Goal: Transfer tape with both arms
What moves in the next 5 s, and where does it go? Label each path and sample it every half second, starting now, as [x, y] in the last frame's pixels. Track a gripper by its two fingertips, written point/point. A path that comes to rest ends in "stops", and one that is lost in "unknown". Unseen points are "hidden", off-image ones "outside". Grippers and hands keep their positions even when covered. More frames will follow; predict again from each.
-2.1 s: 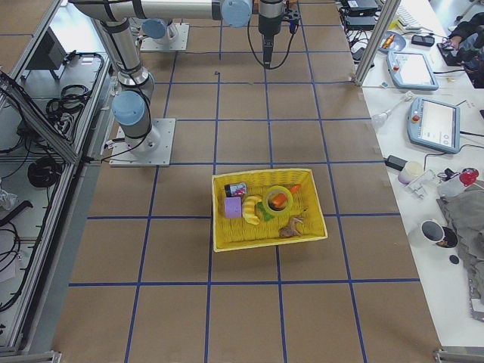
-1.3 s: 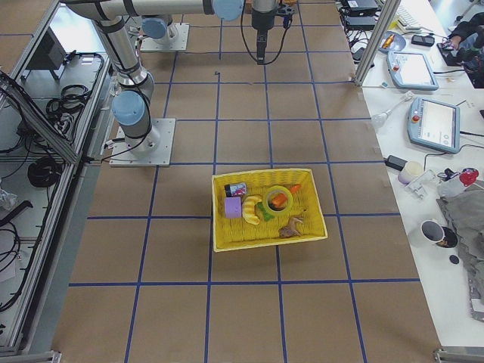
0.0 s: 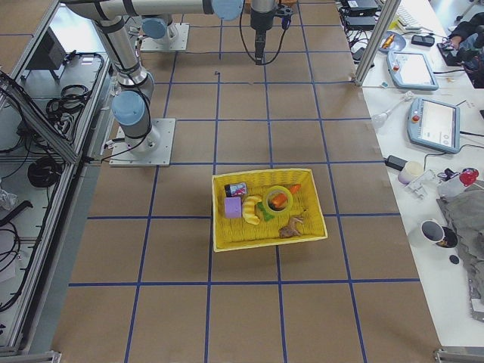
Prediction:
yellow tape roll: [278, 200] [278, 200] [278, 200] [278, 200] [278, 200] [278, 200] [278, 200] [278, 199] [281, 194] [284, 189] [282, 158]
robot's right gripper: [260, 50]/[259, 64] [260, 50]/[259, 64] [260, 50]/[259, 64] [263, 63]/[261, 75] [277, 109]/[276, 123] [294, 147]/[290, 166] [289, 168]/[283, 188] [286, 179]/[279, 198] [285, 186]/[281, 195] [289, 178]/[287, 182] [296, 121]/[294, 125]

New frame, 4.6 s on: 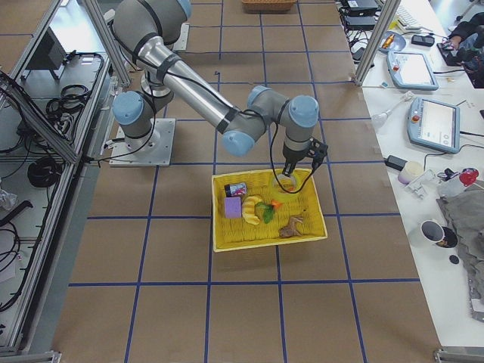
yellow tape roll: [284, 188] [282, 151] [279, 114] [277, 85] [274, 81] stops
robot's left gripper: outside outside outside outside outside outside outside outside outside [271, 19]/[275, 29] [278, 50]/[282, 59]
robot's right gripper: [290, 171]/[288, 175] [295, 111]/[293, 115] [289, 85]/[286, 88] [286, 74]/[283, 76] [283, 69]/[280, 71] [281, 70]/[277, 72] [290, 59]/[281, 67] [294, 62]/[287, 75] [275, 62]/[270, 75] [265, 58]/[265, 70] [266, 60]/[267, 74]

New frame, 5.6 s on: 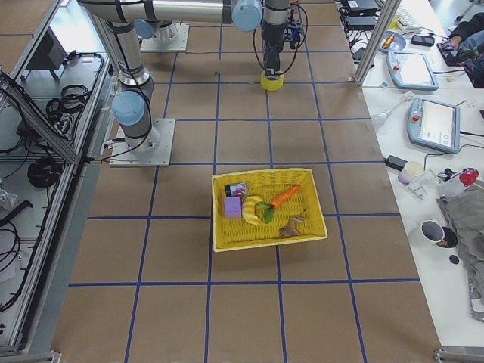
yellow tape roll: [272, 79] [275, 75] [278, 61] [280, 27] [281, 6] hidden hidden hidden hidden hidden hidden
robot's left gripper: [274, 65]/[276, 75] [274, 71]/[275, 74] [281, 53]/[281, 56] [289, 6]/[290, 8] outside outside outside outside outside outside outside

